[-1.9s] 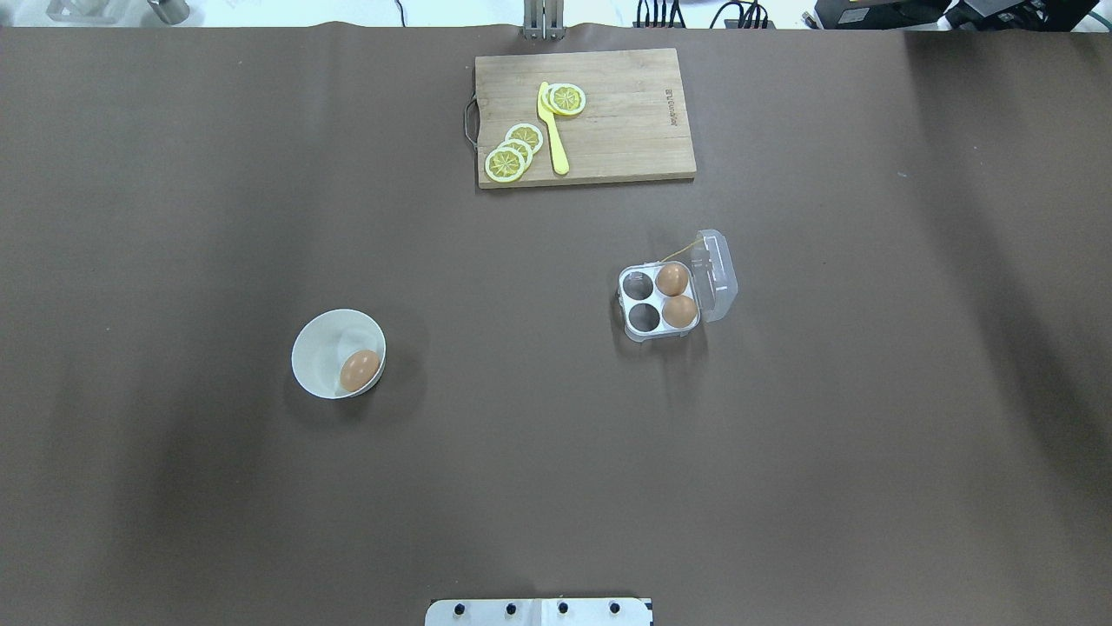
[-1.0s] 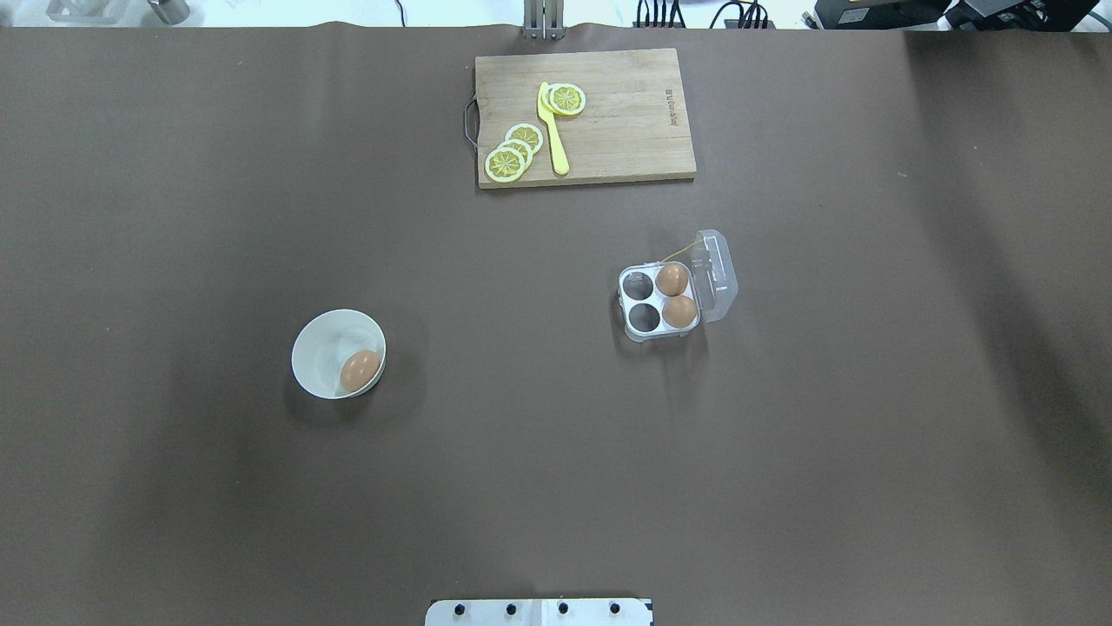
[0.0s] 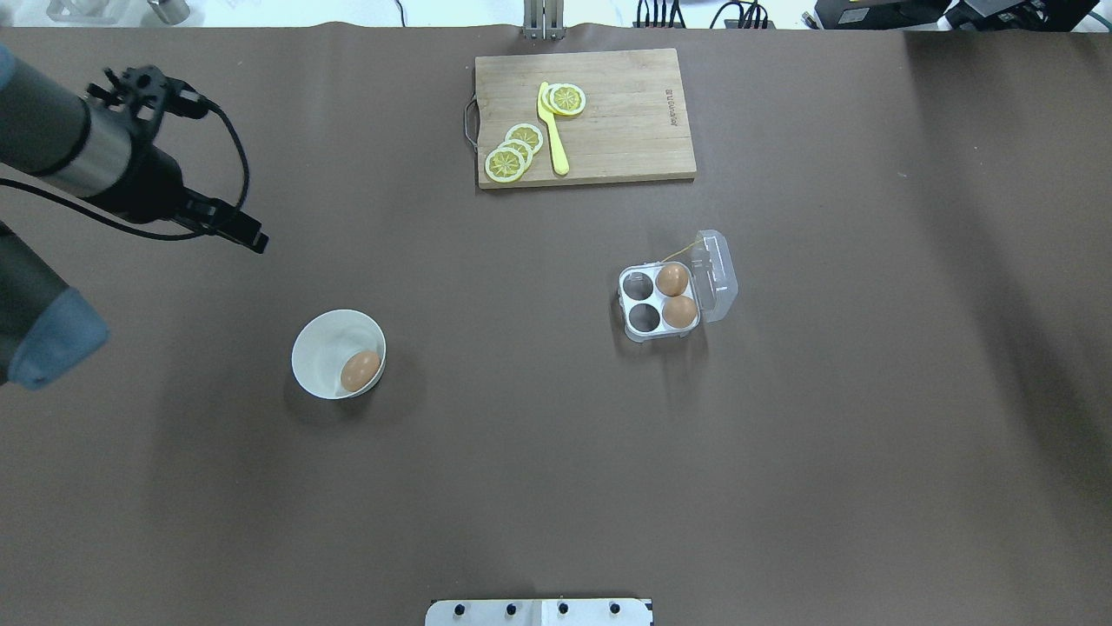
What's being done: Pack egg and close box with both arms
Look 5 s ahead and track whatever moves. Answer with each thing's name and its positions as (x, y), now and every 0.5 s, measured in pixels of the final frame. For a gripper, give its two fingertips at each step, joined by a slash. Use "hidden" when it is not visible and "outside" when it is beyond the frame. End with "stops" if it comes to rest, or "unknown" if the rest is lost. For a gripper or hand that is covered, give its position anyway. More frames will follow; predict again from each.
robot's left gripper: (206, 226)/(263, 245) (300, 287)/(358, 303) (310, 304)/(360, 318) (311, 316)/(357, 329) (302, 323)/(349, 336) (310, 340)/(356, 355) (316, 348)/(361, 363) (321, 355)/(366, 371) (327, 361)/(372, 377) (331, 362)/(372, 377) (342, 364)/(369, 374)

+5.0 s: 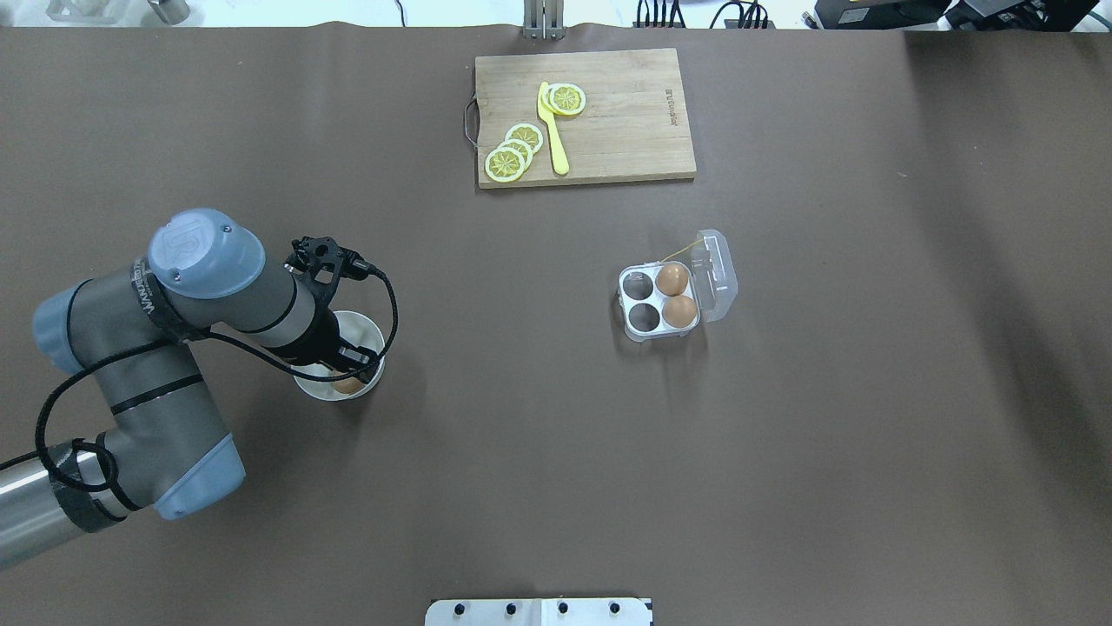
brown egg: (347, 377) (352, 362) (372, 293) (461, 225) (554, 213) (617, 257) (636, 281) (647, 292) (645, 294) (644, 311) (645, 315)
robot's left gripper: (342, 364)/(369, 374) (349, 354)/(376, 364) (355, 289)/(383, 296) (455, 216)/(485, 222) (548, 204)/(580, 211) (605, 246)/(635, 256) (638, 280)/(668, 292) (641, 282)/(671, 294) (634, 281)/(664, 293) (622, 278)/(663, 294) (598, 246)/(656, 267)

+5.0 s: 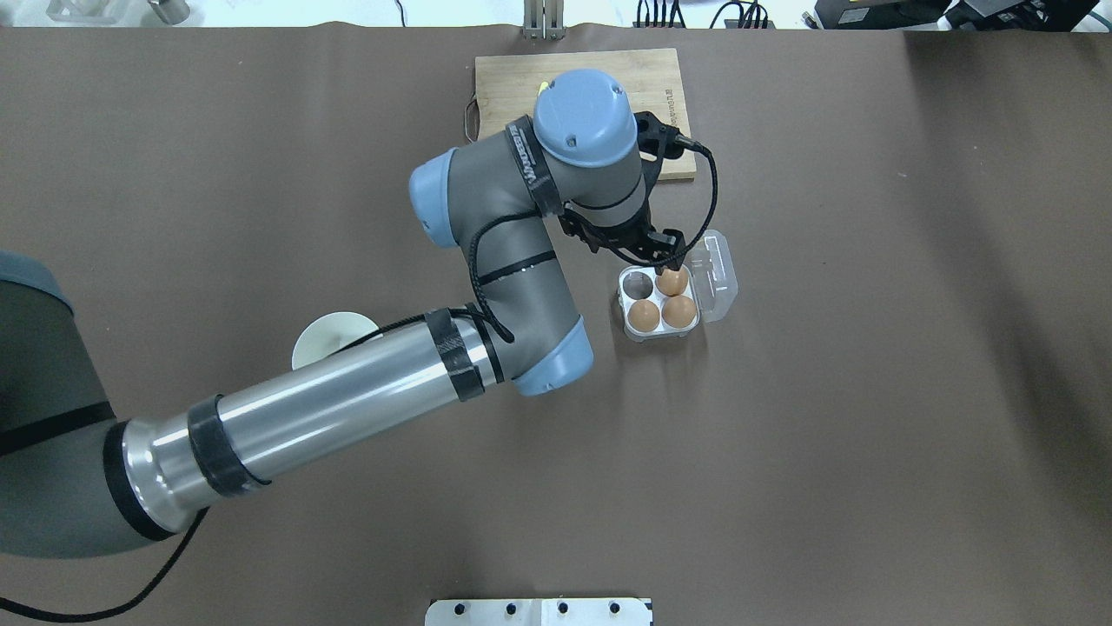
robot's left gripper: (598, 246)/(656, 267) (478, 162)/(537, 176) (324, 106)/(382, 117) (213, 97)/(276, 110) (149, 93)/(216, 107) (63, 98)/(131, 116) outside/(63, 106) outside/(25, 100) outside/(17, 95) stops
robot's right gripper: outside (1083, 120)/outside (1008, 115)/(1069, 112) (949, 109)/(1006, 105) (920, 114)/(974, 108) (878, 149)/(886, 150) (816, 212)/(816, 212) (786, 224)/(786, 224) (743, 222)/(743, 222) (719, 237)/(719, 237) (683, 231)/(683, 231)

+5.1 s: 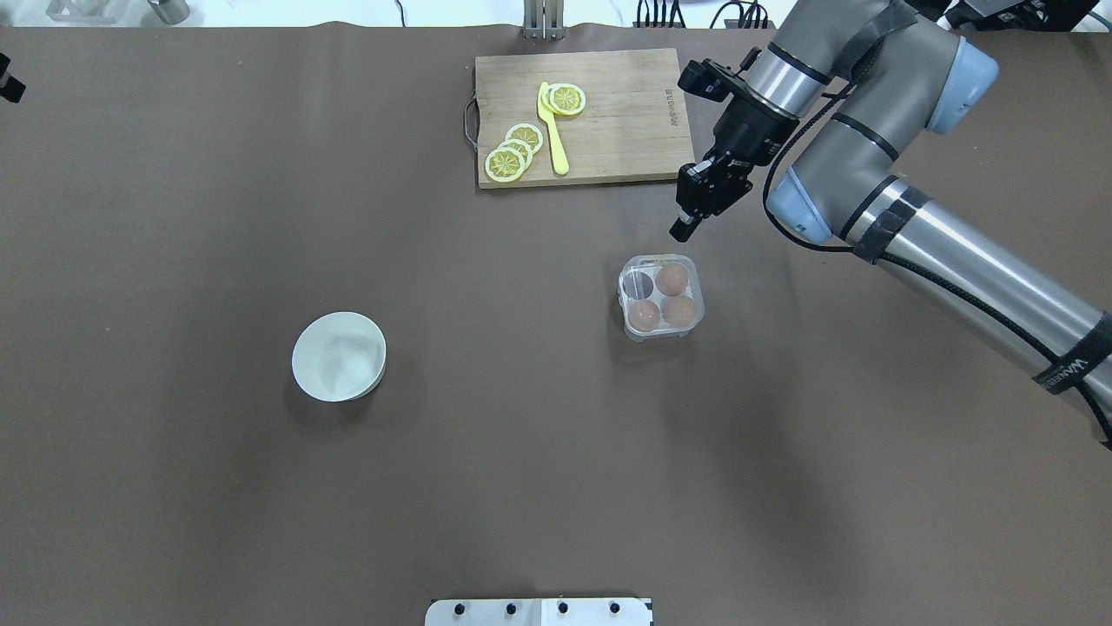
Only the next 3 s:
robot's left gripper: outside/(16, 95) outside/(12, 103) outside/(3, 112) outside outside outside outside
robot's right gripper: (673, 226)/(673, 226) (685, 196)/(685, 196) (791, 140)/(809, 139) (969, 93)/(1024, 86) (1109, 93)/outside outside outside

